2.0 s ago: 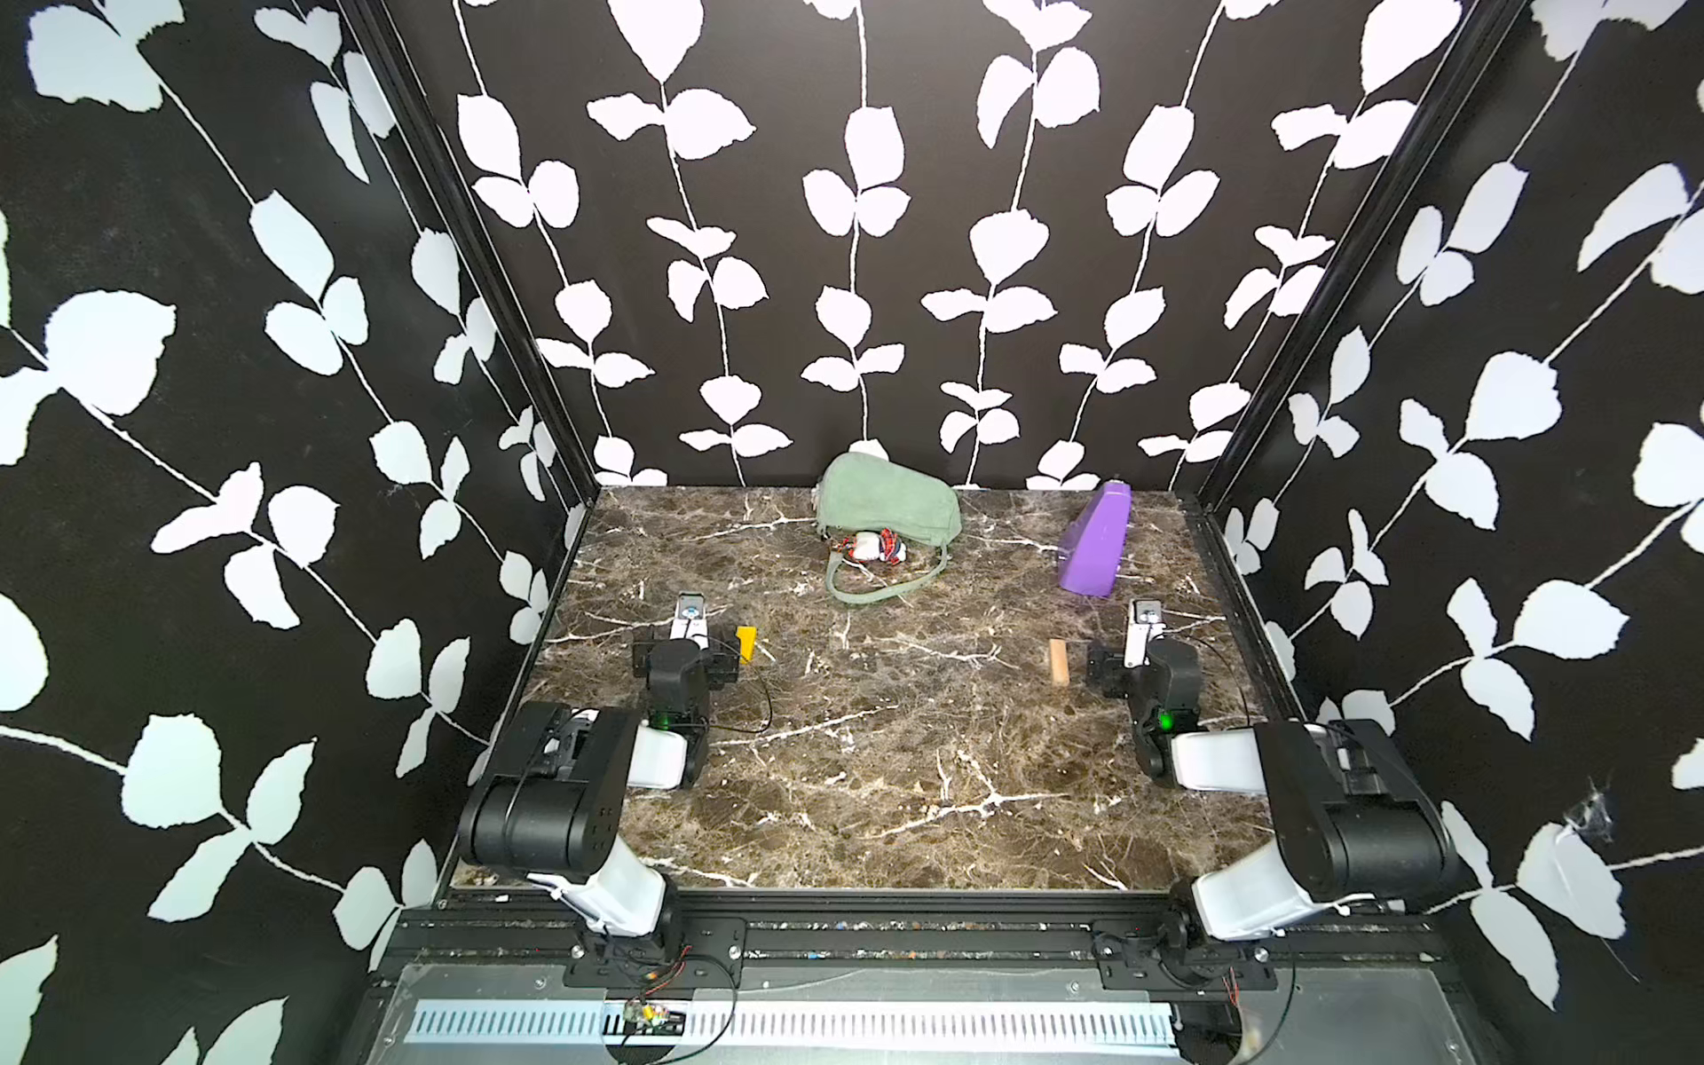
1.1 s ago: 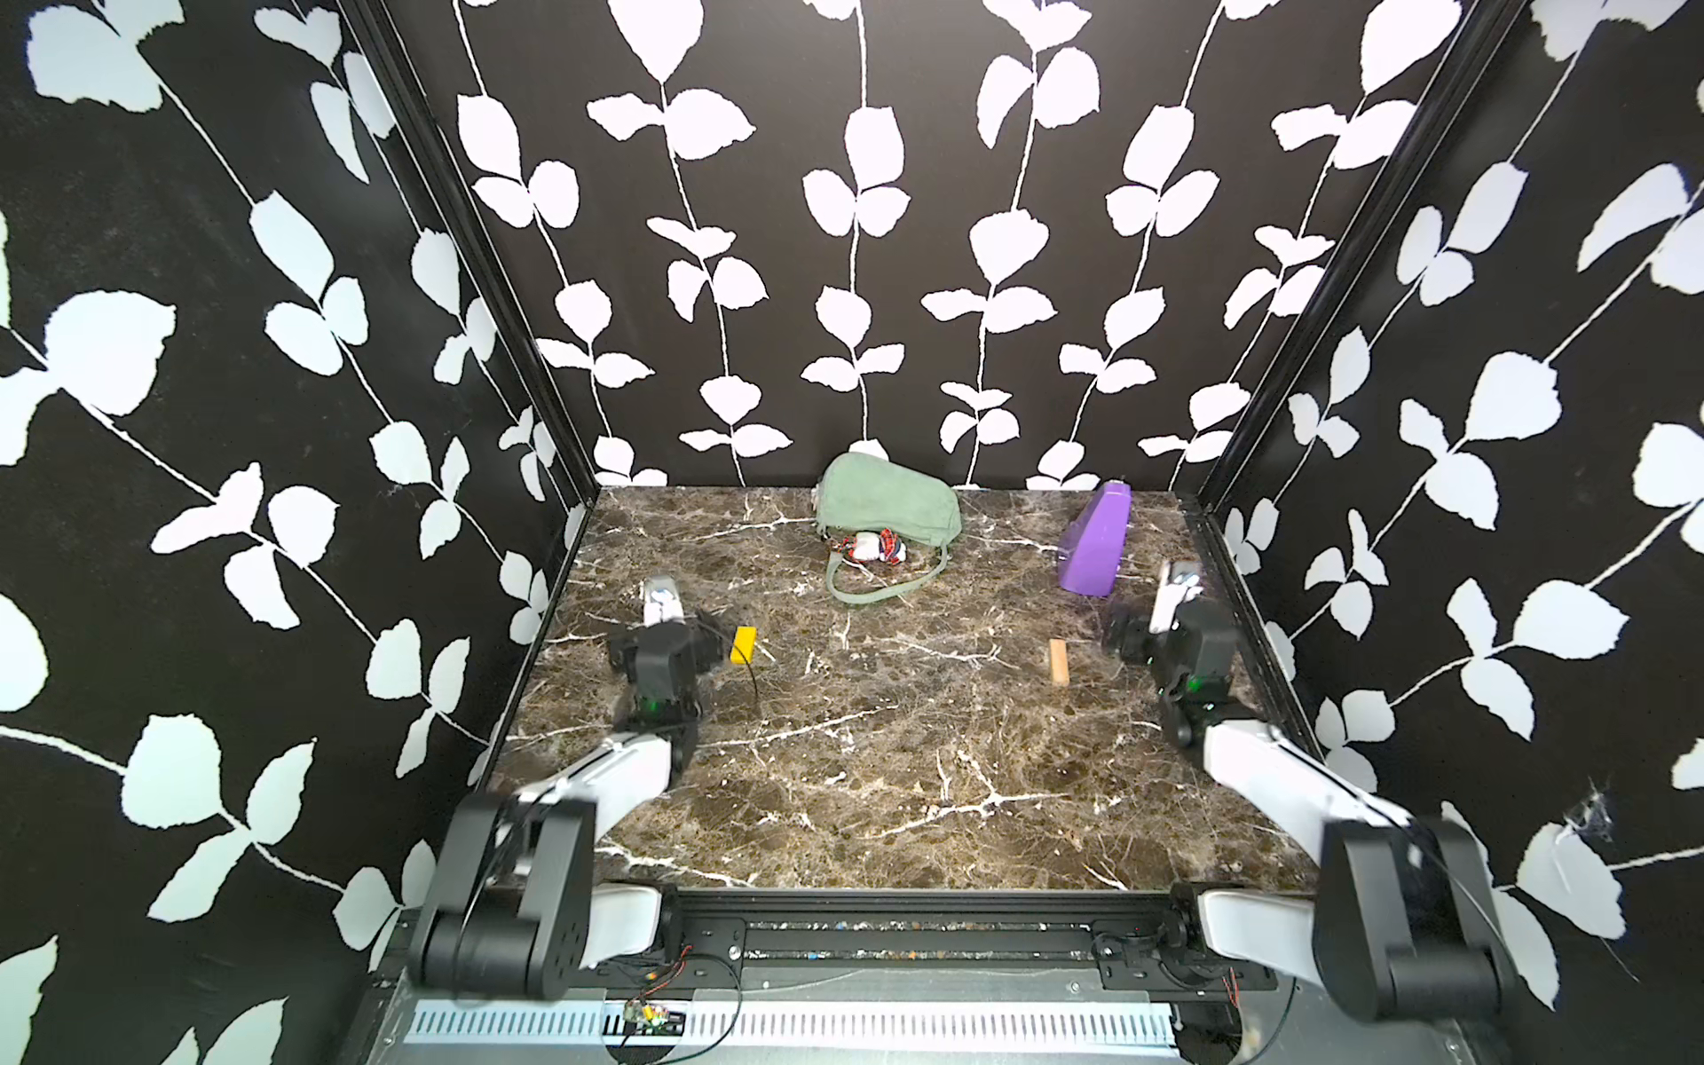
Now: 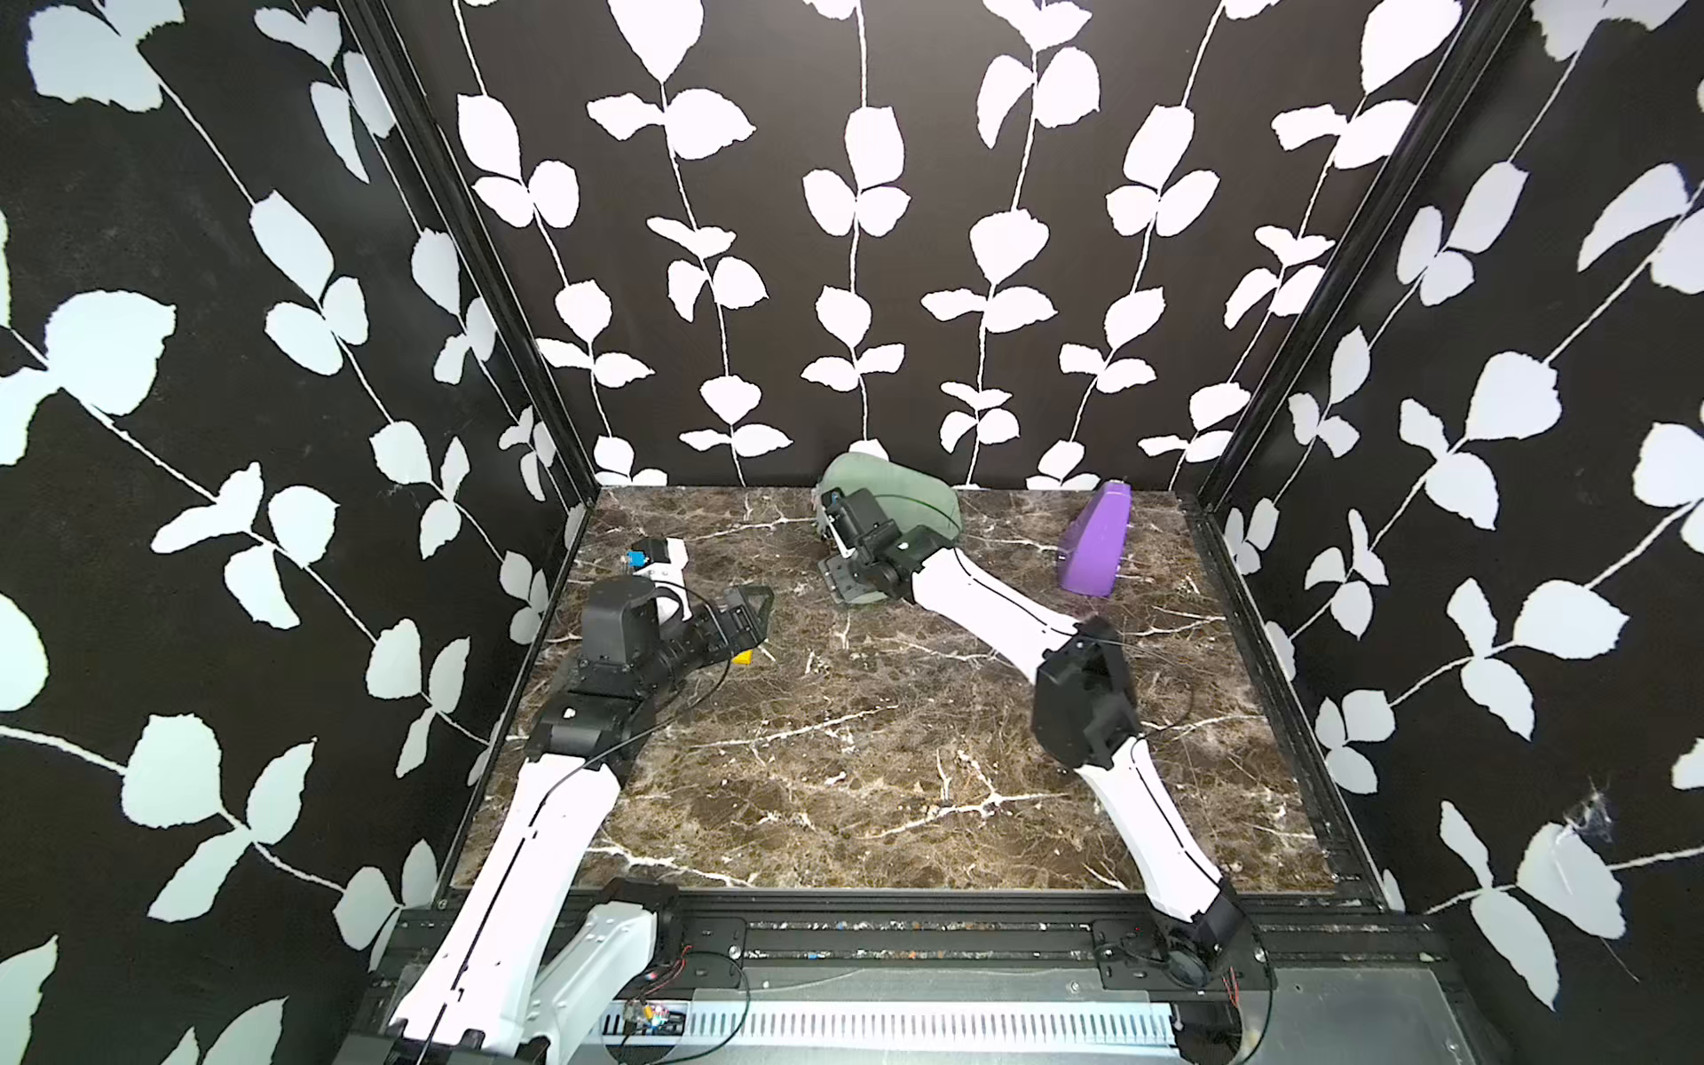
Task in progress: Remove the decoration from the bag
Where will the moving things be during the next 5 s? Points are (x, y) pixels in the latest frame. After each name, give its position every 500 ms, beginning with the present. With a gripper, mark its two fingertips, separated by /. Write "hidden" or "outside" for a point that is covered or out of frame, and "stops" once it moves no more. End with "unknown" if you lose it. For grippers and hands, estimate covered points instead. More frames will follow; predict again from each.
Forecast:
green fabric bag: (887, 511) (887, 511) (887, 511) (893, 528) (916, 591) (956, 661) (978, 702) (983, 723) (989, 727) (991, 727) (1010, 723)
red and white doll charm: hidden (879, 546) (879, 546) (875, 564) (860, 634) (886, 674) (903, 705) (903, 731) (907, 744) (906, 743) (933, 719)
penguin plush charm: hidden hidden hidden hidden hidden hidden hidden (860, 732) (858, 742) (857, 743) (896, 734)
left gripper: (770, 591)/(764, 628) (776, 596)/(766, 633) (781, 600)/(770, 634) (792, 602)/(781, 637) (828, 602)/(815, 639) (873, 624)/(860, 660) (908, 653)/(896, 678) (908, 673)/(901, 685) (908, 681)/(905, 689) (910, 679)/(907, 687) (921, 645)/(919, 655)
right gripper: (833, 578)/(852, 596) (827, 591)/(845, 614) (829, 604)/(845, 625) (851, 598)/(861, 611) (897, 554)/(905, 564) (922, 595)/(926, 604) (936, 628)/(939, 636) (943, 640)/(946, 648) (947, 638)/(950, 646) (950, 630)/(953, 638) (953, 603)/(957, 613)

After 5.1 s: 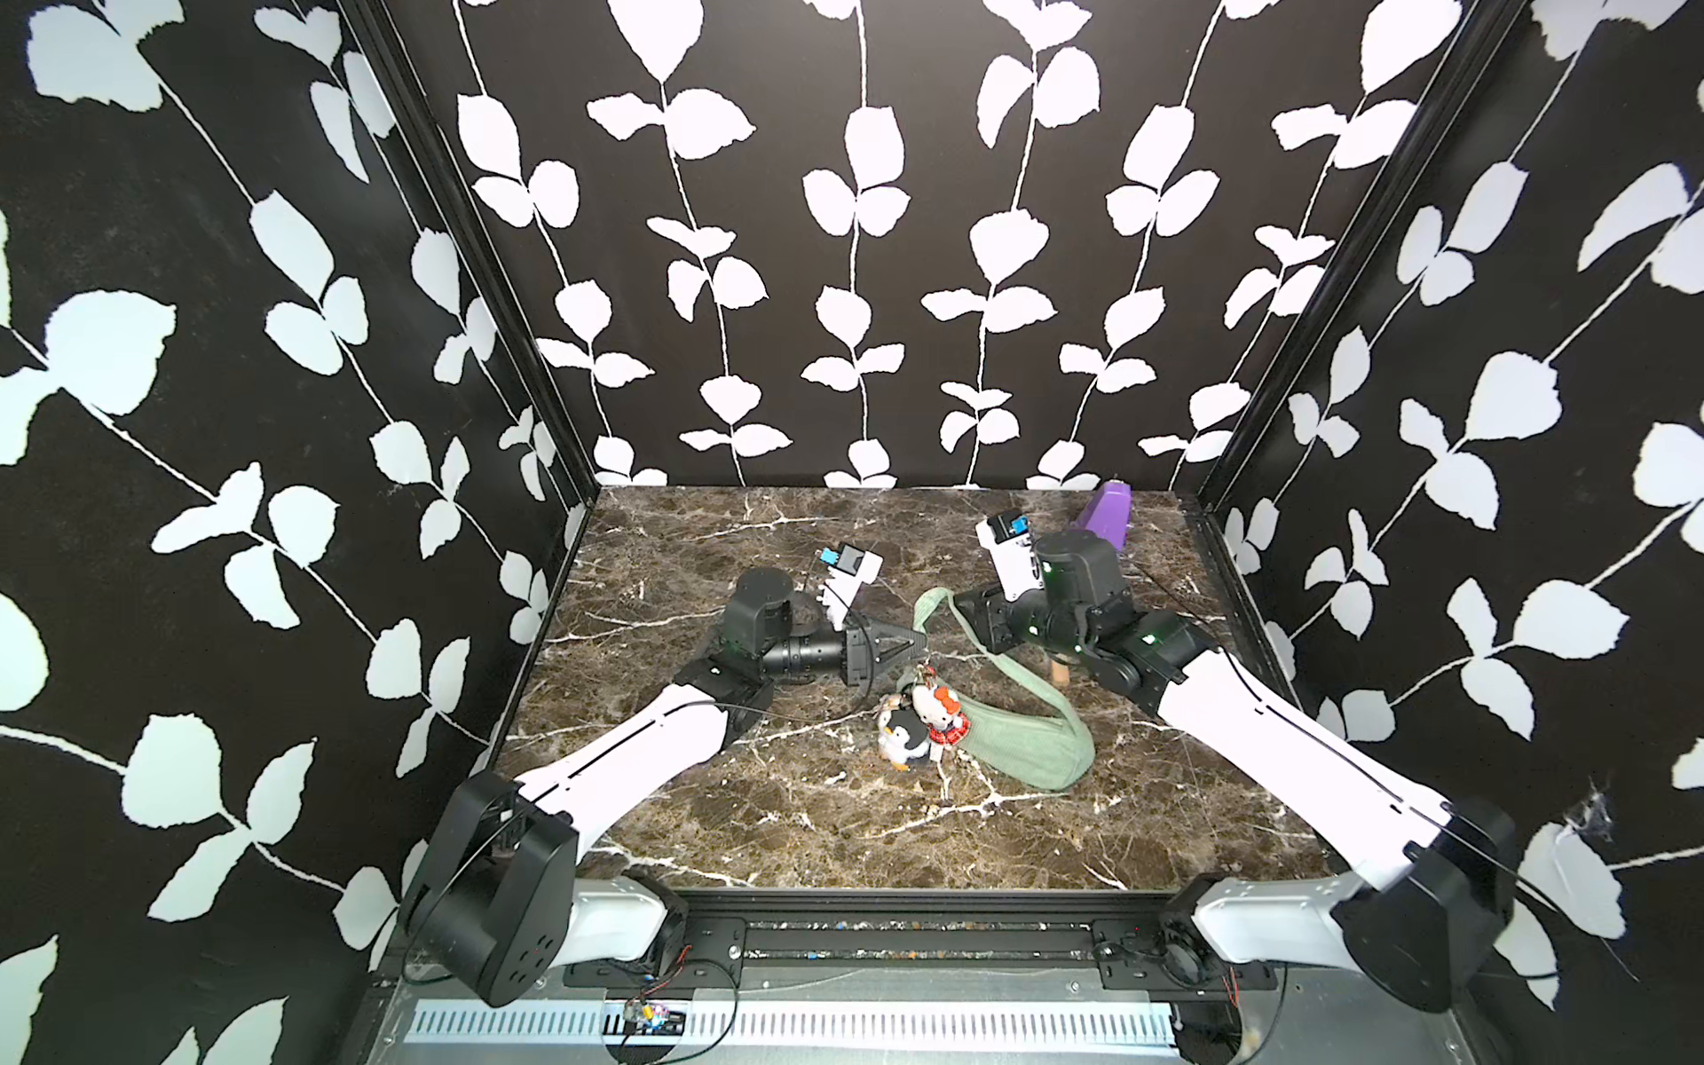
green fabric bag: (1014, 722) (1012, 724) (1009, 727) (996, 724) (974, 718) (969, 723) (964, 724) stops
red and white doll charm: (940, 714) (936, 714) (932, 714) (934, 722) (939, 735) (931, 755) (932, 769) (929, 777) stops
penguin plush charm: (905, 732) (901, 730) (898, 727) (895, 735) (897, 755) (893, 769) (897, 796) stops
left gripper: (924, 636)/(921, 647) (925, 633)/(922, 642) (926, 629)/(924, 637) (932, 634)/(929, 642) (932, 656)/(929, 664) (923, 690)/(921, 698) (916, 706)/(913, 714) stops
right gripper: (953, 596)/(958, 607) (968, 608)/(968, 628) (983, 619)/(978, 650) (934, 644)/(934, 676) (928, 675)/(928, 714) (924, 699)/(929, 728) (916, 714)/(924, 743) (916, 722)/(919, 751) stops

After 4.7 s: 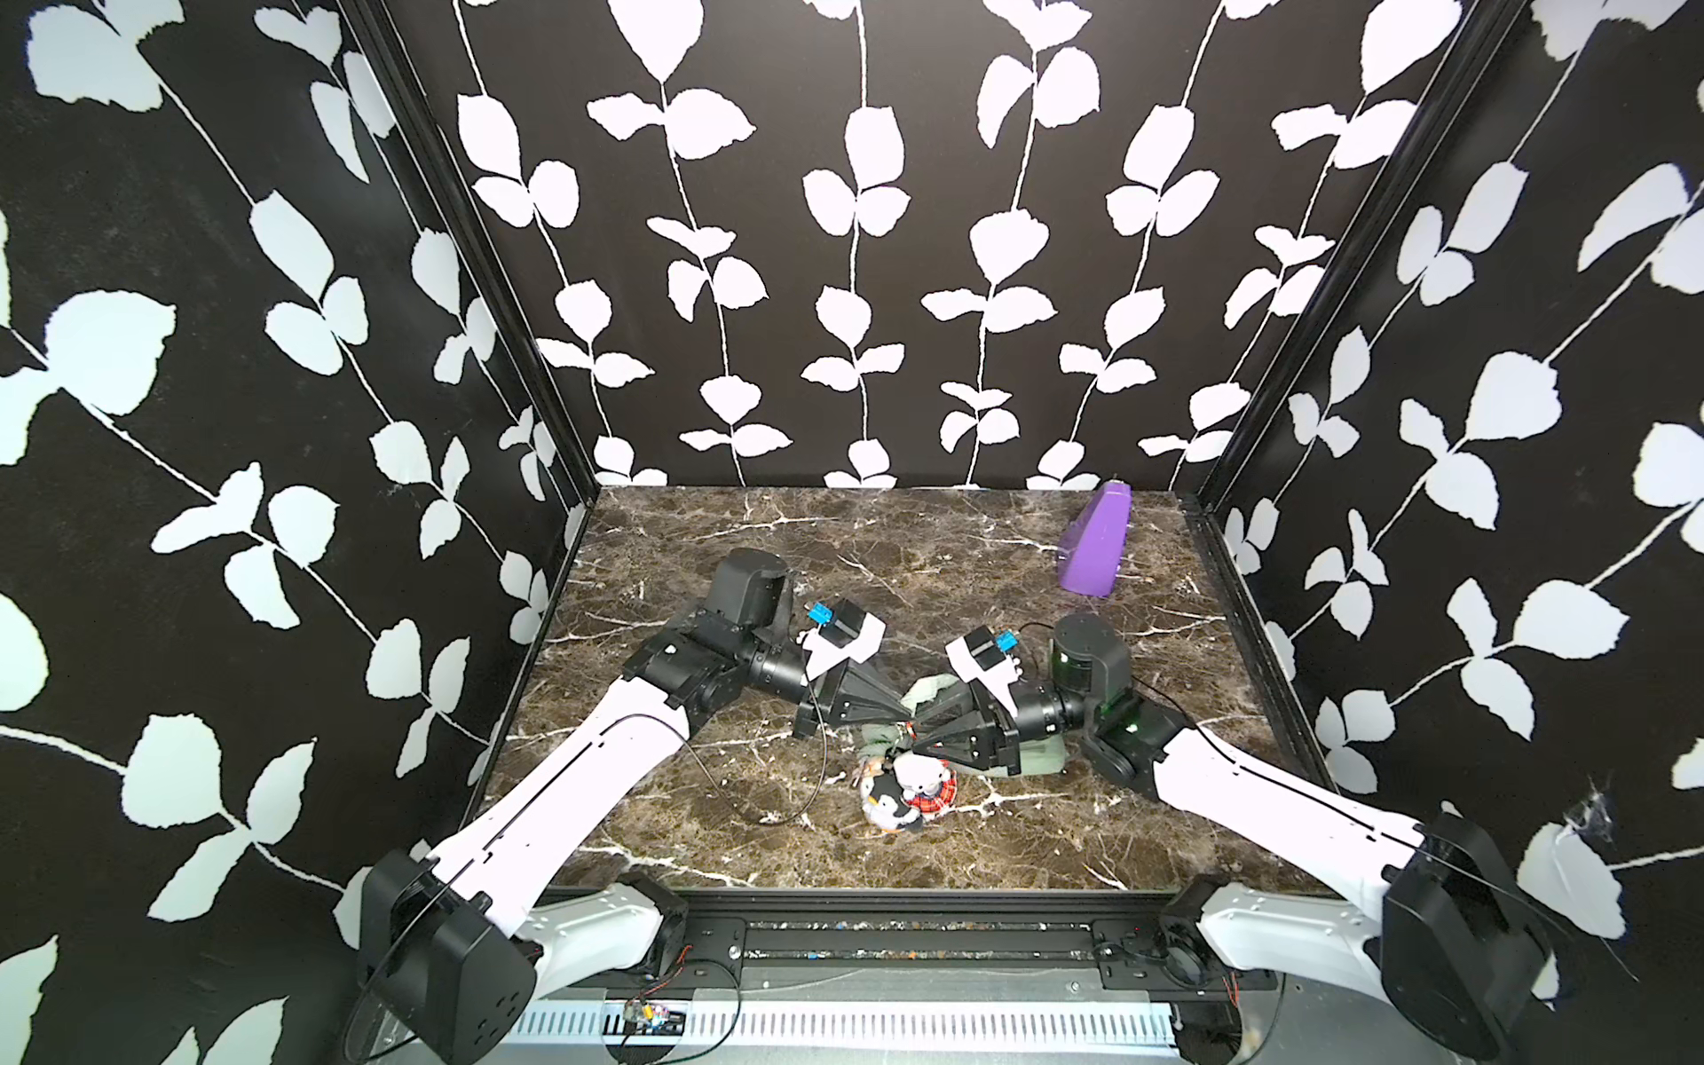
red and white doll charm: (924, 783) (924, 780) (925, 776) (916, 785) (918, 782) (924, 776) (926, 780) (928, 781) (938, 778) (945, 764) (952, 757)
left gripper: (913, 711)/(911, 719) (913, 709)/(911, 717) (913, 708)/(911, 716) (913, 708)/(911, 716) (913, 708)/(911, 716) (913, 708)/(911, 716) (915, 708)/(912, 716) (918, 708)/(915, 716) (919, 701)/(916, 709) (921, 676)/(919, 684) (921, 671)/(919, 679)
right gripper: (911, 732)/(913, 748) (912, 725)/(915, 748) (913, 719)/(916, 748) (911, 725)/(914, 740) (913, 723)/(918, 744) (913, 716)/(915, 747) (906, 730)/(908, 746) (903, 732)/(905, 740) (913, 728)/(916, 736) (924, 711)/(926, 719) (936, 700)/(939, 708)

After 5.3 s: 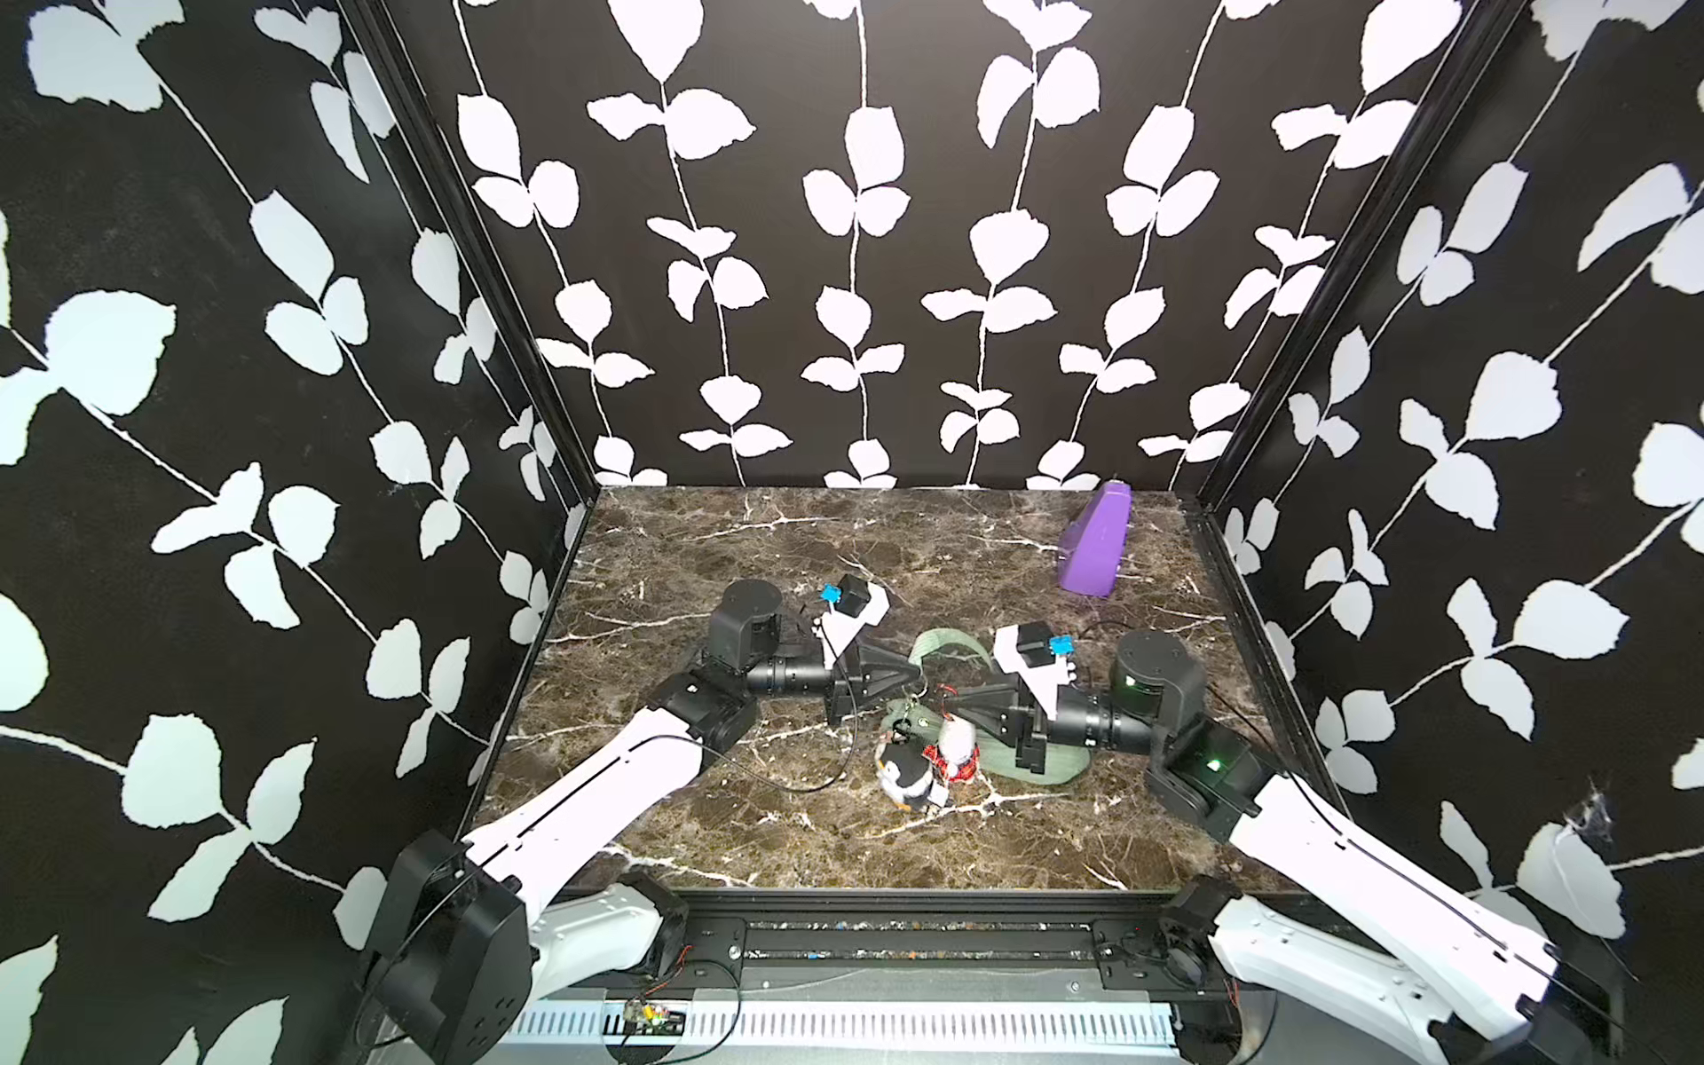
green fabric bag: (983, 727) (970, 718) (913, 694) (911, 690) (913, 695) (914, 692) (917, 689) (930, 684) (934, 688) stops
red and white doll charm: (956, 753) (985, 731) (1031, 711) (1025, 708) (1023, 693) (989, 644) (993, 644) hidden hidden hidden hidden
penguin plush charm: (908, 769) (880, 735) (815, 711) (844, 731) (832, 722) (834, 731) (837, 723) (850, 715) (882, 728) (904, 742) (898, 740)
left gripper: (921, 668)/(919, 676) (880, 631)/(877, 641) (837, 614)/(834, 625) (828, 621)/(825, 631) (828, 623)/(825, 634) (828, 622)/(826, 633) (833, 617)/(830, 627) (855, 605)/(853, 616) (892, 611)/(890, 620) (919, 623)/(916, 631) (920, 623)/(918, 631)
right gripper: (942, 695)/(945, 703) (983, 680)/(986, 688) (1032, 662)/(1037, 670) (1018, 679)/(1023, 687) (1022, 664)/(1027, 672) (984, 611)/(993, 623) (970, 576)/(985, 602) (922, 649)/(930, 673) (910, 660)/(912, 684) (903, 669)/(900, 692) (903, 673)/(900, 690)

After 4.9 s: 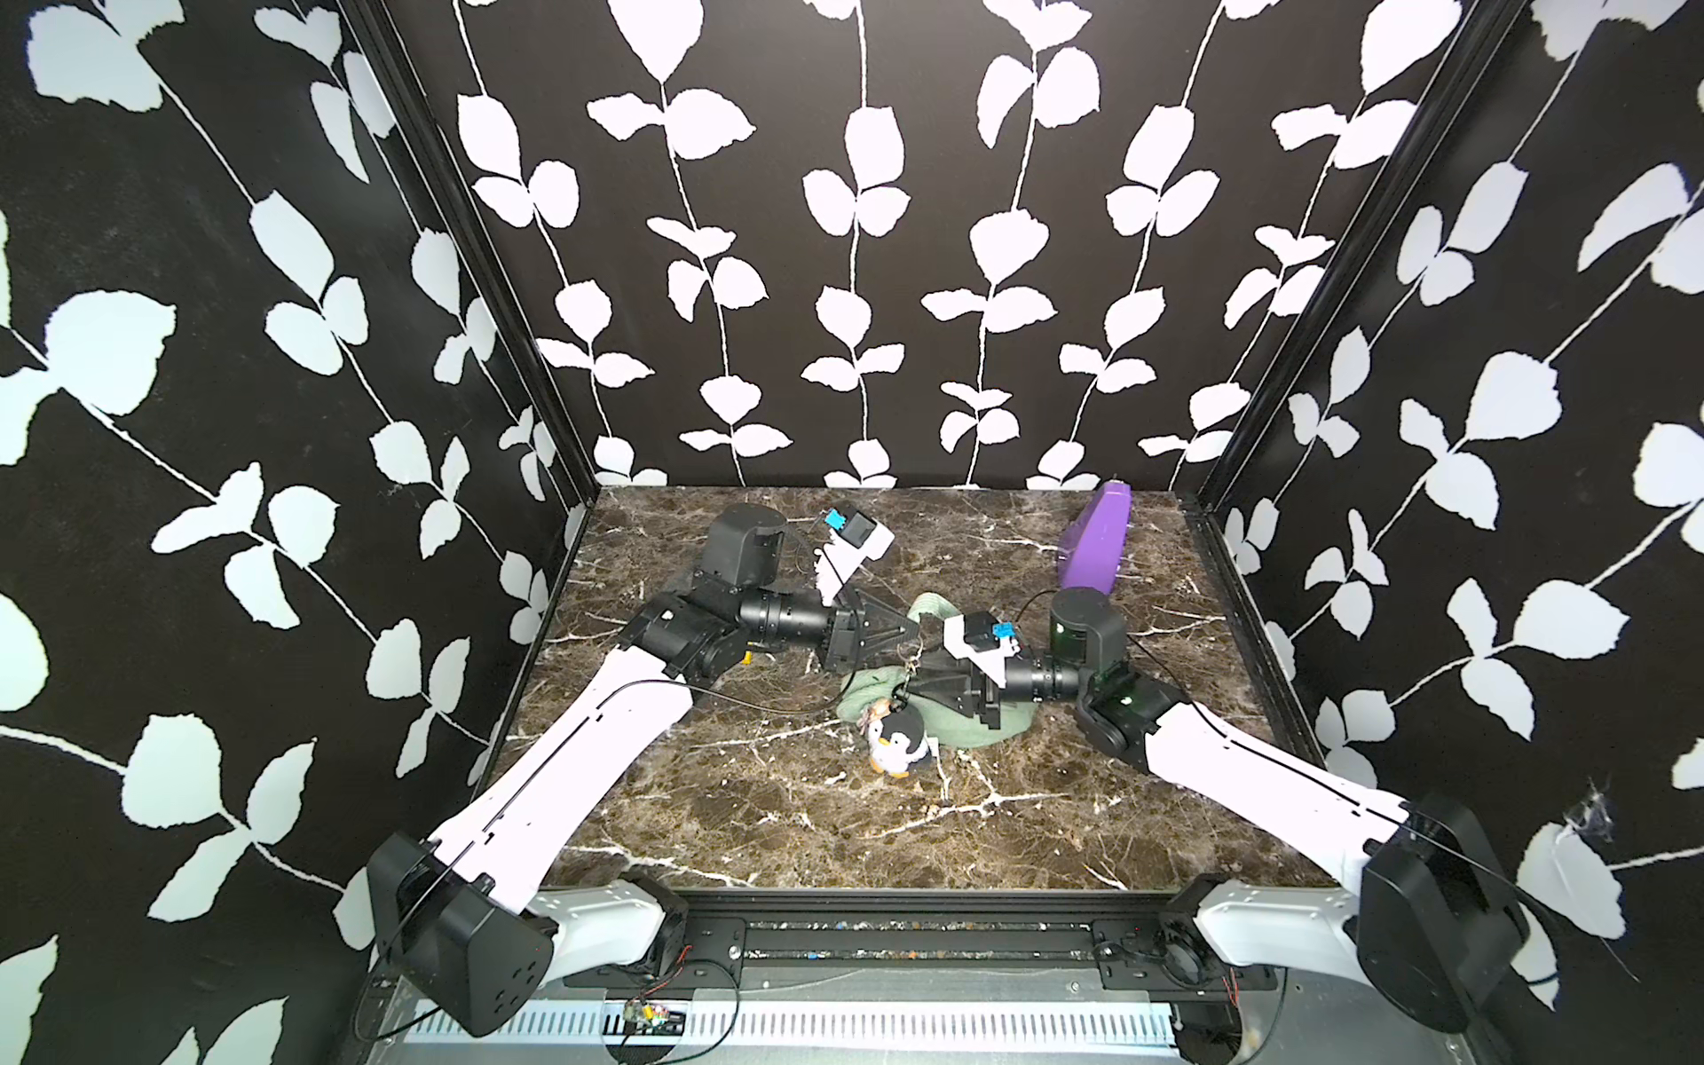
green fabric bag: (937, 695) (942, 698) (942, 682) (947, 677) (977, 685) (986, 702) (999, 695) (1002, 691) (1000, 691) (999, 694) (987, 699)
penguin plush charm: (900, 740) (889, 738) (908, 722) (901, 710) stops
left gripper: (921, 623)/(919, 631) (916, 626)/(913, 634) (916, 599)/(913, 607) (913, 594)/(911, 602) (911, 599)/(909, 607) (911, 605)/(909, 613) (923, 608)/(920, 616) (928, 608)/(925, 616) (930, 603)/(927, 611) (931, 593)/(929, 601) (936, 585)/(930, 604)
right gripper: (903, 674)/(900, 692) (903, 666)/(903, 679) (897, 666)/(900, 676) (916, 652)/(912, 669) (919, 657)/(915, 674) (921, 660)/(918, 676) (917, 656)/(917, 670) (909, 656)/(910, 668) (904, 656)/(906, 667) (907, 651)/(909, 662) (913, 641)/(916, 651)

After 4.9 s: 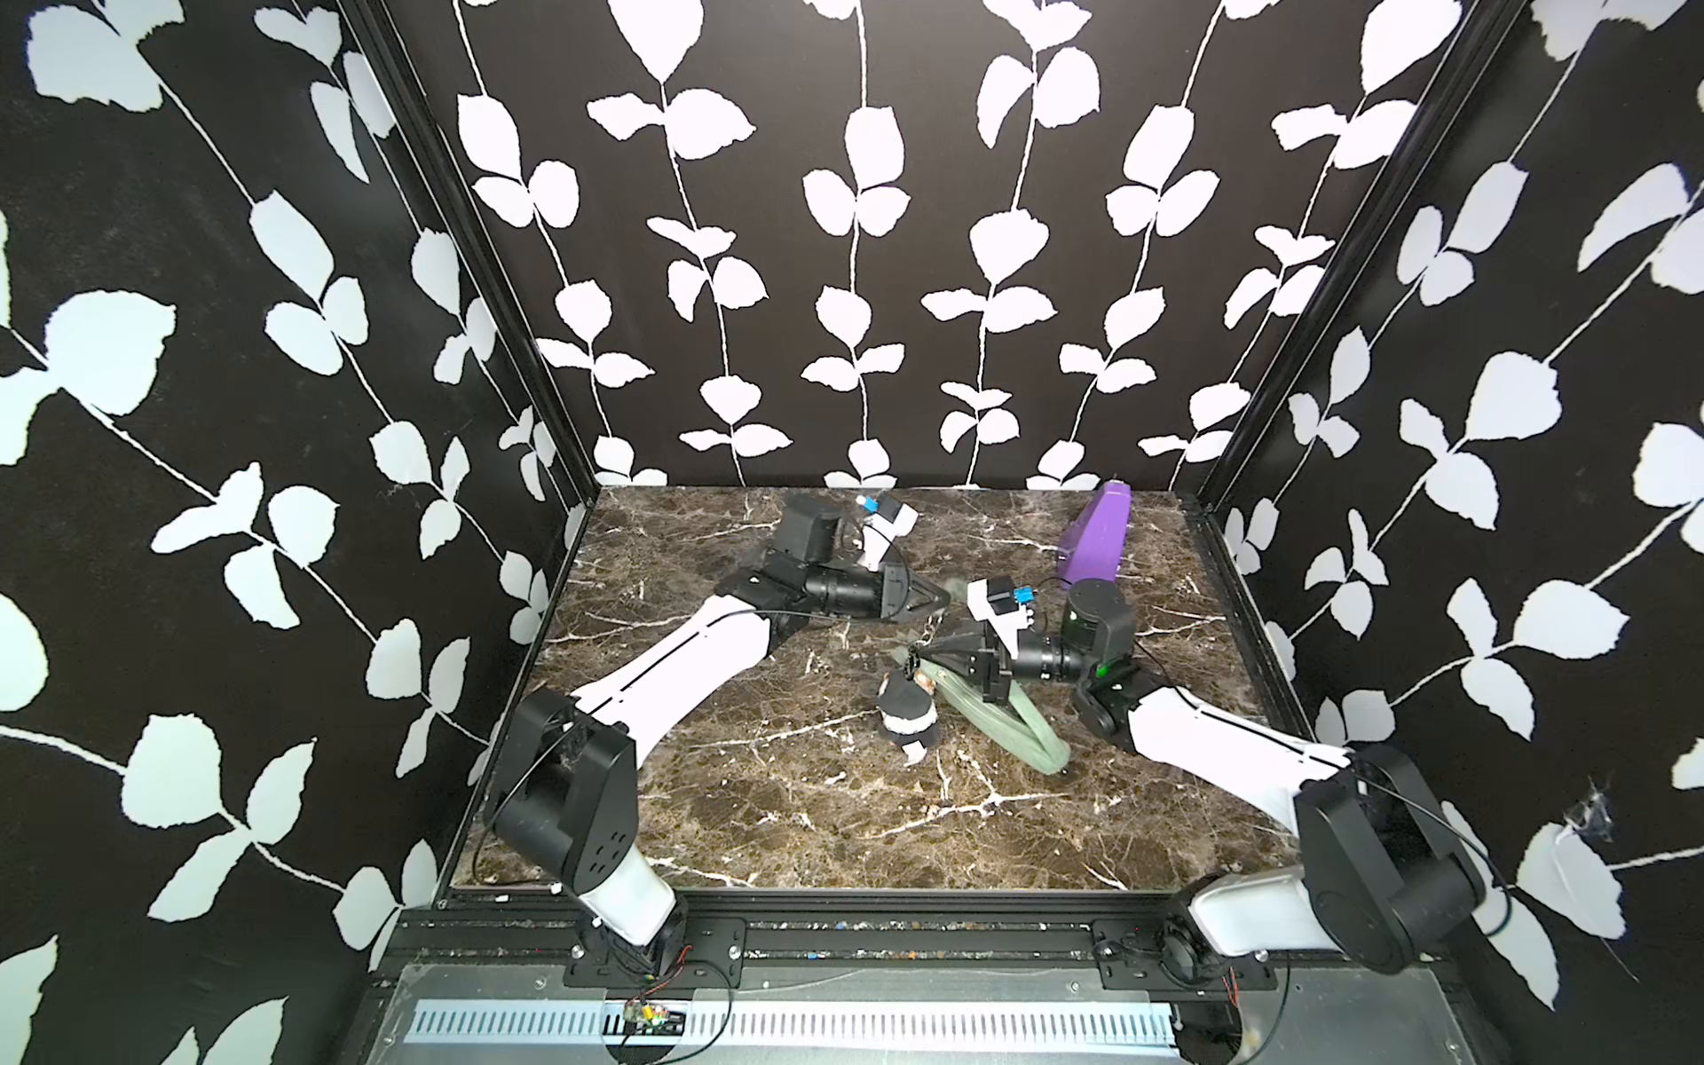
green fabric bag: (993, 695) (969, 711) (957, 706) (963, 716) (961, 724) (965, 735) stops
left gripper: (950, 591)/(945, 607) (895, 570)/(887, 594) (897, 622)/(897, 659) (920, 653)/(930, 690) (924, 648)/(932, 687) (931, 651)/(934, 685) (936, 652)/(936, 681) stops
right gripper: (911, 644)/(913, 655) (921, 631)/(924, 639) (929, 621)/(931, 629) (937, 620)/(939, 628) (932, 628)/(935, 636) (938, 641)/(940, 649) stops

